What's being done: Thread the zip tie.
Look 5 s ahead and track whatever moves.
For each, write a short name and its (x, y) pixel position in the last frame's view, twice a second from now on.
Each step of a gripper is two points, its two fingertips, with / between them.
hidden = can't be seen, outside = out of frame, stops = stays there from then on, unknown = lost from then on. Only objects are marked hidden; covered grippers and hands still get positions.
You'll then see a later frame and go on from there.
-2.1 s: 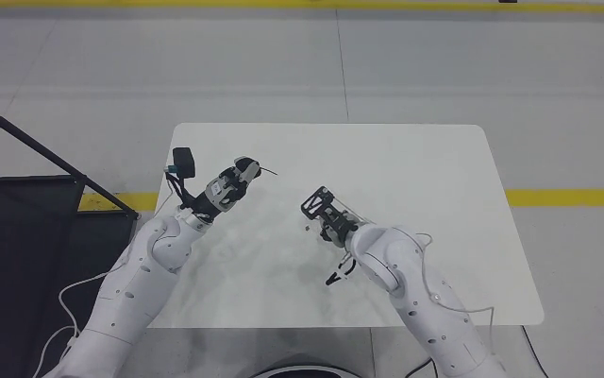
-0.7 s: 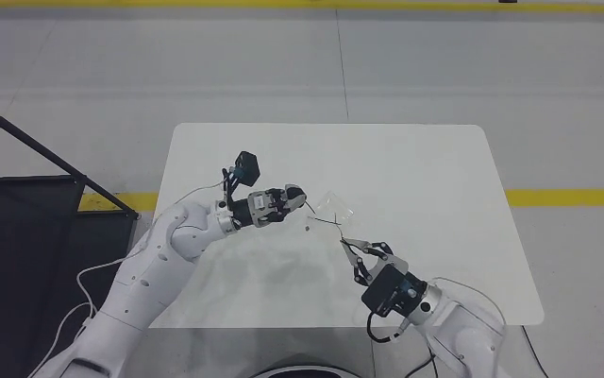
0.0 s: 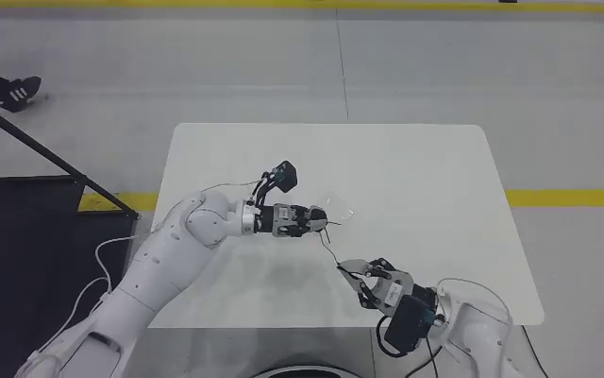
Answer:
black zip tie: (326, 228) (331, 233) (332, 236) (331, 236) (331, 237) (331, 237) (331, 236) (331, 236) (331, 237) (331, 240) (331, 243)
black zip tie: (327, 249) (327, 248) (333, 243) (336, 240) stops
robot's left gripper: (328, 221)/(328, 221) (334, 227)/(335, 228) (335, 228)/(335, 229) (336, 230)/(336, 230) (336, 231)/(336, 231) (334, 229)/(334, 230) (336, 231)/(336, 232) (335, 230)/(335, 231) (335, 232)/(335, 232) (335, 234)/(335, 234) (336, 237)/(336, 238)
robot's right gripper: (336, 266)/(337, 266) (334, 265)/(334, 264) (336, 258)/(336, 257) (336, 251)/(336, 250) (335, 249)/(335, 249) (333, 251)/(334, 251) (333, 249)/(334, 249) (334, 251)/(334, 250) (333, 249)/(334, 249) (334, 247)/(334, 247) (336, 245)/(336, 244)

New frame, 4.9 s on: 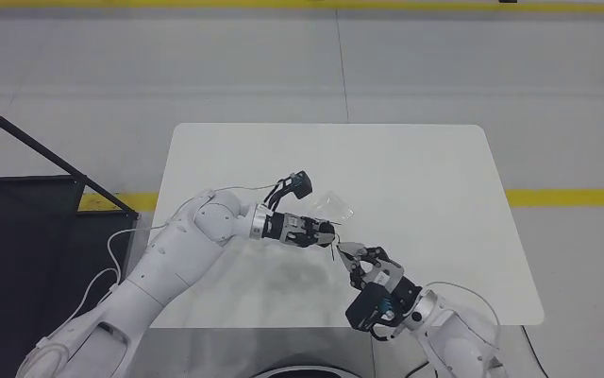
black zip tie: (331, 243) (331, 247) (330, 250) (330, 250) (329, 250) (329, 251) (329, 252) (329, 251) (328, 236) (327, 222) (326, 219)
black zip tie: (337, 235) (337, 238) (335, 240) (332, 244) (327, 247) (326, 247) (327, 243) (327, 242) (324, 231) (319, 218) (317, 215)
robot's left gripper: (336, 237)/(336, 237) (336, 242)/(336, 242) (335, 245)/(335, 245) (335, 245)/(335, 245) (335, 244)/(335, 244) (334, 244)/(334, 244) (335, 247)/(335, 247) (335, 245)/(335, 245) (334, 232)/(334, 232) (329, 213)/(329, 213) (327, 208)/(327, 209)
robot's right gripper: (336, 244)/(336, 244) (333, 247)/(334, 246) (331, 248)/(331, 248) (324, 256)/(325, 256) (318, 263)/(318, 262) (319, 261)/(319, 260) (322, 258)/(322, 257) (326, 254)/(326, 253) (319, 265)/(333, 240) (333, 280)/(375, 219) (326, 270)/(360, 220)

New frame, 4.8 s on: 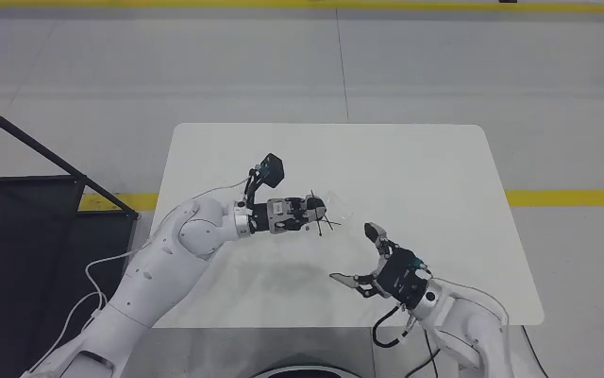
black zip tie: (326, 217) (327, 221) (327, 221) (327, 223) (329, 226) (332, 229) (323, 239) (321, 238) (323, 236) stops
black zip tie: (316, 213) (318, 217) (319, 217) (317, 218) (319, 223) (320, 228) (311, 239) (309, 237) (309, 232) (310, 228) (312, 229)
robot's left gripper: (327, 207)/(327, 208) (329, 212)/(329, 212) (329, 213)/(329, 213) (326, 210)/(328, 216) (308, 198)/(316, 231) (292, 189)/(296, 230) (297, 188)/(299, 220) (309, 198)/(302, 205) (316, 205)/(310, 208) stops
robot's right gripper: (330, 279)/(368, 223) (319, 257)/(345, 218) (324, 232)/(326, 229) (328, 227)/(328, 227) (331, 234)/(331, 234) (335, 243)/(335, 242) (327, 252)/(327, 252) (327, 251)/(327, 251) (327, 249)/(327, 248) stops

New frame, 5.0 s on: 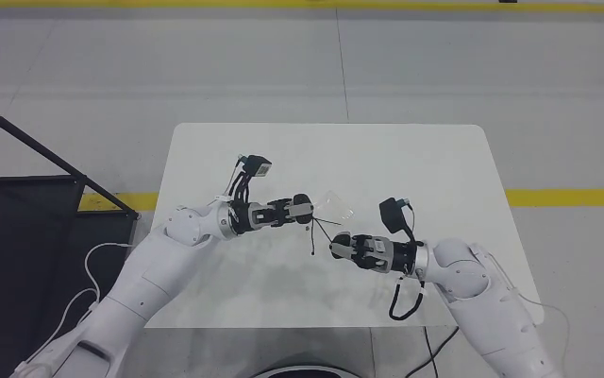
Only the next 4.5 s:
black zip tie: (324, 232) (323, 232) (327, 244) (331, 245) (335, 245) (335, 235) (337, 231) (357, 227) (347, 226) (338, 227)
black zip tie: (312, 229) (311, 220) (302, 208) (303, 209) (313, 209) (314, 204) (317, 205) (343, 200) (333, 203) (323, 206)
robot's left gripper: (314, 206)/(314, 206) (307, 199)/(306, 199) (298, 191)/(298, 191) (294, 188)/(294, 188) (293, 187)/(293, 187) (286, 181)/(277, 186) (281, 180)/(270, 186) stops
robot's right gripper: (329, 246)/(329, 245) (331, 248)/(331, 248) (335, 260)/(335, 259) (341, 264)/(341, 263) (343, 264)/(343, 264) (339, 248)/(339, 248) (341, 244)/(341, 244) (368, 235)/(369, 235) (362, 233)/(362, 233) (350, 238)/(360, 227)

